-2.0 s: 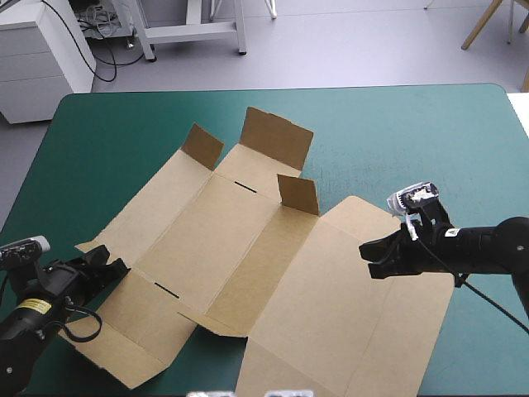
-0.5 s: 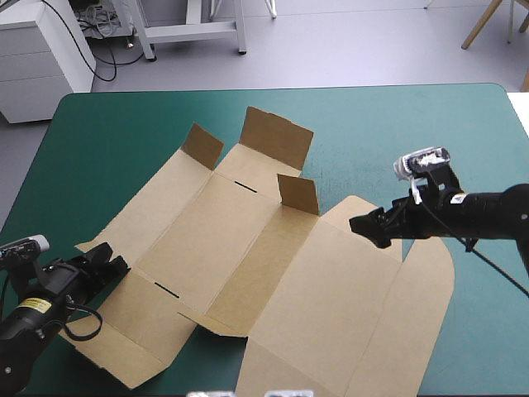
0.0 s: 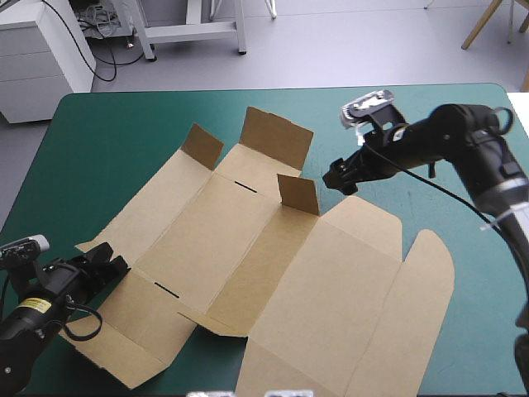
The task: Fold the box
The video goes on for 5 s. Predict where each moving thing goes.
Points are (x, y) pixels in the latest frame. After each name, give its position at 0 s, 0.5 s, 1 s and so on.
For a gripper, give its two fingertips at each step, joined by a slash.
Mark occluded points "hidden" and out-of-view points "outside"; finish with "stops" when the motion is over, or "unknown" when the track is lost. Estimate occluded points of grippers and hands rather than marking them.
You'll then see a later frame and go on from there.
brown cardboard box: (263, 273) (263, 273) (263, 273) (265, 271) (266, 269) (266, 267) (263, 264) (259, 260) (256, 256) stops
left gripper: (108, 246)/(126, 265) (108, 246)/(126, 265) (111, 245)/(127, 264) (111, 245)/(128, 264) (111, 246)/(128, 265) (111, 246)/(128, 266) (110, 247)/(128, 267) (109, 247)/(128, 269) (111, 246)/(127, 270) (118, 239)/(123, 265) (101, 234)/(108, 256)
right gripper: (324, 178)/(346, 193) (291, 174)/(299, 194) (280, 195)/(289, 212) (288, 203)/(291, 211) (285, 204)/(287, 208) (275, 200)/(278, 205) (272, 187)/(274, 197) (274, 170)/(273, 186) (282, 154)/(277, 173) (317, 152)/(305, 168) (372, 197)/(356, 225)

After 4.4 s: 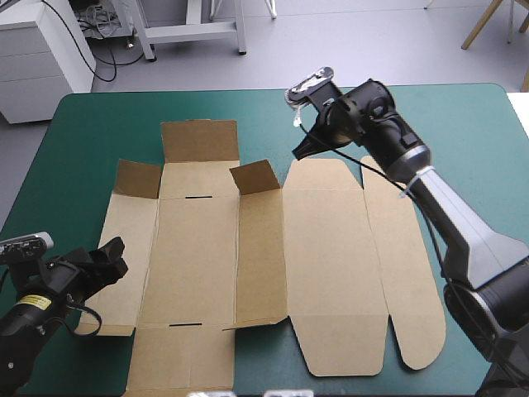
brown cardboard box: (256, 256) (256, 256) (256, 256) (256, 256) (256, 256) (258, 256) (261, 256) (267, 253) (266, 243) (268, 250) (284, 252)
left gripper: (122, 240)/(126, 267) (104, 235)/(111, 258) (87, 230)/(97, 249) (87, 235)/(103, 253) (102, 256)/(121, 264) (116, 252)/(137, 260) (134, 254)/(157, 264) (137, 251)/(144, 261) (145, 222)/(151, 226) (184, 191)/(189, 194) (221, 157)/(224, 163)
right gripper: (306, 142)/(294, 156) (361, 188)/(345, 213) (415, 233)/(396, 271) (446, 257)/(425, 303) (455, 259)/(432, 307) stops

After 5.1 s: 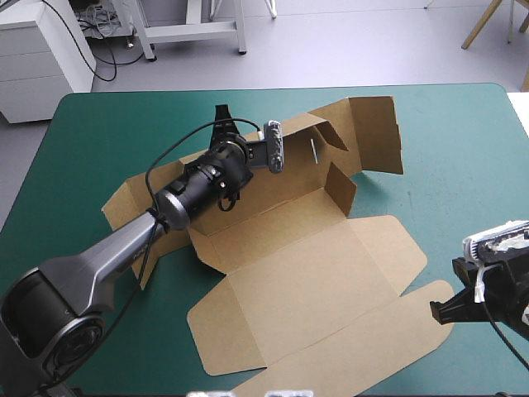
brown cardboard box: (289, 251) (290, 260) (291, 268) (291, 273) (291, 273) (291, 272) (291, 272) (288, 272) stops
left gripper: (229, 149)/(231, 155) (238, 156)/(239, 162) (247, 163)/(247, 168) (252, 167)/(252, 173) stops
right gripper: (454, 263)/(431, 310) (453, 264)/(431, 310) (451, 265)/(430, 311) (443, 247)/(424, 285) (424, 196)/(408, 213) (404, 145)/(393, 142) (389, 129)/(381, 120) (396, 154)/(400, 142) (397, 176)/(402, 165) (372, 195)/(377, 196) (341, 214)/(347, 228)

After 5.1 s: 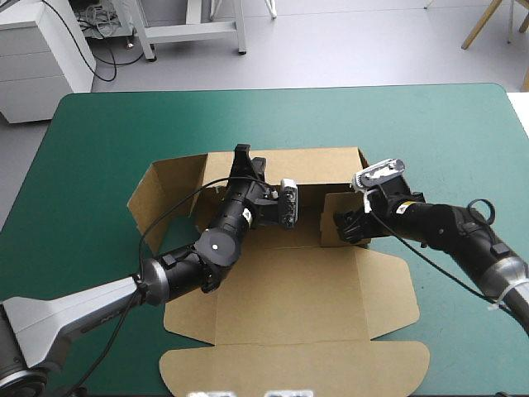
brown cardboard box: (285, 272) (285, 269) (285, 267) (288, 258) (294, 244) (294, 243) (293, 243) (291, 243) (291, 243) (292, 248) (293, 256)
left gripper: (252, 165)/(252, 171) (257, 161)/(254, 173) (261, 156)/(257, 174) (265, 154)/(259, 177) (260, 164)/(256, 187) (233, 169)/(241, 194) (167, 161)/(181, 188) (82, 149)/(93, 173) (56, 153)/(73, 176) stops
right gripper: (336, 218)/(341, 234) (337, 210)/(335, 221) (339, 202)/(328, 207) (344, 185)/(326, 185) (351, 160)/(333, 158) (350, 158)/(332, 156) (349, 158)/(331, 156) (347, 158)/(329, 156) (350, 150)/(332, 146) (350, 152)/(330, 147) (347, 161)/(325, 154)

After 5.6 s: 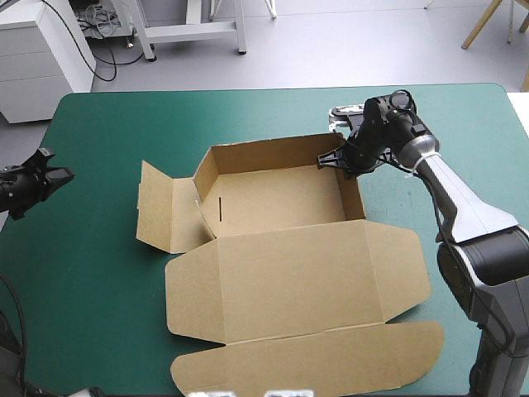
brown cardboard box: (294, 265) (297, 264) (297, 264) (296, 264) (296, 264) (295, 265) (294, 249) (292, 221) (289, 193) (274, 191) (261, 189)
left gripper: (53, 153)/(74, 175) (53, 153)/(74, 175) (53, 153)/(74, 175) (53, 153)/(74, 175) (53, 153)/(74, 175) (53, 153)/(74, 175) (54, 154)/(74, 175) (55, 155)/(74, 175) (56, 155)/(74, 175) (66, 157)/(82, 176) (82, 157)/(96, 175)
right gripper: (344, 171)/(318, 163) (339, 145)/(326, 130) (351, 132)/(338, 117) (350, 154)/(337, 139) (348, 165)/(328, 152) (345, 176)/(320, 166) (349, 165)/(324, 157) (359, 137)/(337, 132) (369, 109)/(350, 107) (362, 106)/(343, 104) (354, 104)/(335, 102)

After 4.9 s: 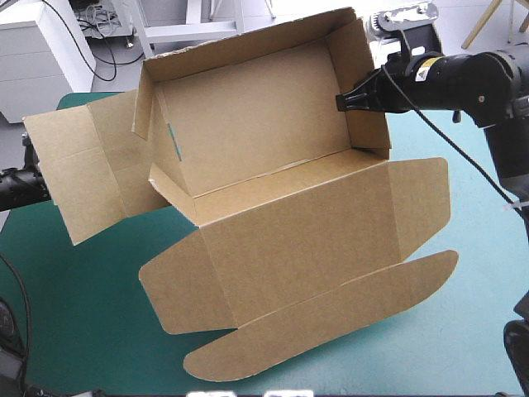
brown cardboard box: (260, 190) (271, 179) (289, 175) (286, 178) (281, 185) (282, 190) (291, 192) (293, 199) (296, 229) (299, 262) (290, 265)
left gripper: (74, 159)/(89, 177) (130, 145)/(141, 160) (152, 125)/(164, 140) (162, 127)/(175, 137) (183, 136)/(202, 142) (189, 133)/(208, 139) (188, 134)/(212, 138) (199, 141)/(225, 144) (221, 151)/(249, 152) (243, 160)/(271, 161) (240, 161)/(267, 162)
right gripper: (355, 105)/(336, 103) (346, 100)/(328, 97) (347, 98)/(329, 96) (341, 100)/(322, 98) (324, 104)/(304, 103) (310, 108)/(289, 108) (310, 109)/(289, 110) (325, 115)/(304, 114) (343, 140)/(320, 138) (359, 169)/(333, 165) (353, 176)/(325, 172)

